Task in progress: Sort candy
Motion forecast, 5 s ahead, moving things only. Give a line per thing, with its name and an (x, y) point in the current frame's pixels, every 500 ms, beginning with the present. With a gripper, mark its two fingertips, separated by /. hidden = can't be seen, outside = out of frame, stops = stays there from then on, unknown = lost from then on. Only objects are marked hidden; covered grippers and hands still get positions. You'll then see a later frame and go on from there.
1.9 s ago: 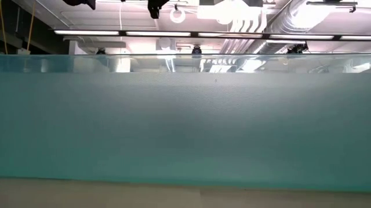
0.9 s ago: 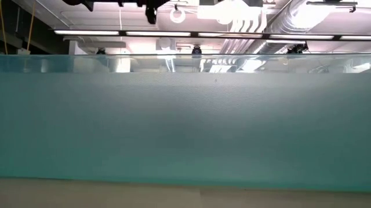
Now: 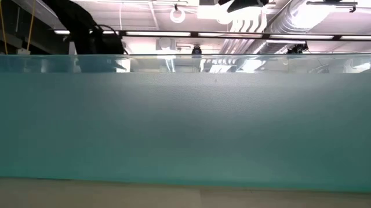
robot's left gripper: (100, 108)/(101, 108) (91, 100)/(101, 100) (124, 60)/(133, 50) (149, 24)/(153, 9) (150, 21)/(153, 6) (150, 22)/(153, 6) (150, 21)/(154, 5) (162, 25)/(165, 12) (188, 9)/outside (189, 9)/outside (190, 13)/(190, 12)
robot's right gripper: (220, 4)/(227, 12) (223, 9)/(230, 15) (269, 25)/(273, 35) outside outside outside outside (271, 10)/(271, 11) outside outside outside

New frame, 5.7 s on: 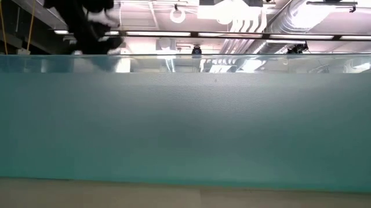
robot's left gripper: (107, 72)/(107, 72) (94, 108)/(96, 108) (103, 82)/(114, 78) (45, 100)/(64, 96) (16, 116)/(40, 116) outside/(17, 133) (43, 134)/(58, 133) (110, 100)/(110, 100) (105, 105)/(107, 104) (109, 124)/(125, 118) (107, 137)/(124, 134)
robot's right gripper: outside outside/(231, 7) outside/(231, 8) (223, 2)/(233, 11) (224, 3)/(233, 12) (225, 6)/(234, 14) (227, 10)/(236, 17) (226, 8)/(235, 16) (224, 4)/(233, 14) (224, 5)/(233, 15) (227, 11)/(236, 19)

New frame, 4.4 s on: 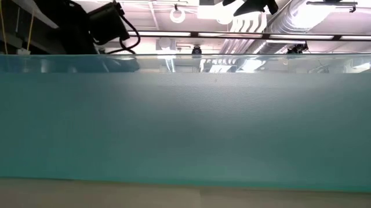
robot's left gripper: (114, 121)/(127, 115) (105, 135)/(122, 130) (105, 140)/(110, 140) (133, 84)/(133, 84) (139, 57)/(139, 57) (163, 7)/(163, 7) (152, 34)/(152, 34) (112, 96)/(112, 96) (103, 93)/(108, 93) (96, 68)/(107, 62) outside
robot's right gripper: (224, 5)/(233, 15) (227, 10)/(236, 19) (228, 12)/(237, 20) (227, 12)/(237, 20) (221, 0)/(229, 13) outside/(191, 3) (186, 8)/(193, 20) (192, 4)/(198, 16) (192, 5)/(199, 16) (198, 8)/(204, 18) (203, 20)/(210, 27)

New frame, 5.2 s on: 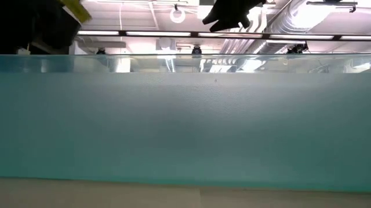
translucent teal plastic bin: (185, 121) (185, 120) (174, 113) (167, 119) stops
robot's left gripper: outside (0, 137)/(23, 143) outside (27, 89)/(27, 89) (113, 36)/(113, 36) (119, 59)/(119, 59) (132, 45)/(132, 45) (138, 13)/(138, 13) (113, 27)/(113, 27) (50, 78)/(47, 71) (11, 120)/(11, 122)
robot's right gripper: (204, 23)/(210, 30) (203, 23)/(209, 31) (204, 25)/(210, 33) (206, 28)/(212, 35) (201, 18)/(208, 29) (198, 11)/(205, 25) (198, 10)/(204, 23) (197, 9)/(204, 23) (196, 4)/(202, 20) outside/(200, 15) outside/(200, 16)

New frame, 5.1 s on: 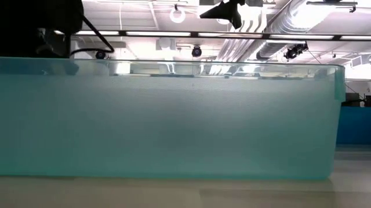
red wrapped candy: hidden hidden (136, 29) (160, 19) (177, 10) (182, 7) (198, 14) (227, 35) (250, 52) hidden hidden
robot's left gripper: (12, 124)/(10, 127) outside (102, 68)/(102, 68) (164, 20)/(164, 20) (177, 2)/(177, 2) outside outside (170, 16)/(173, 10) (140, 42)/(147, 34) (141, 46)/(147, 36) (142, 45)/(148, 35)
robot's right gripper: outside/(200, 16) (196, 0)/(201, 17) outside/(198, 11) outside/(186, 1) outside/(191, 12) outside/(185, 12) (178, 6)/(182, 13) (200, 16)/(200, 16) (269, 82)/(269, 82) (288, 109)/(291, 110) (274, 82)/(286, 91)

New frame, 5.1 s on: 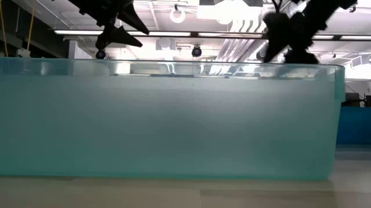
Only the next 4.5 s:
robot's left gripper: (142, 45)/(148, 34) (112, 53)/(117, 38) outside outside outside outside (17, 110)/(17, 110) (142, 12)/(142, 12) outside outside
robot's right gripper: (262, 69)/(273, 79) (234, 24)/(239, 42) (235, 28)/(241, 45) (235, 30)/(241, 46) (235, 30)/(241, 46) (235, 31)/(242, 47) (235, 31)/(242, 47) (228, 3)/(230, 24) outside outside

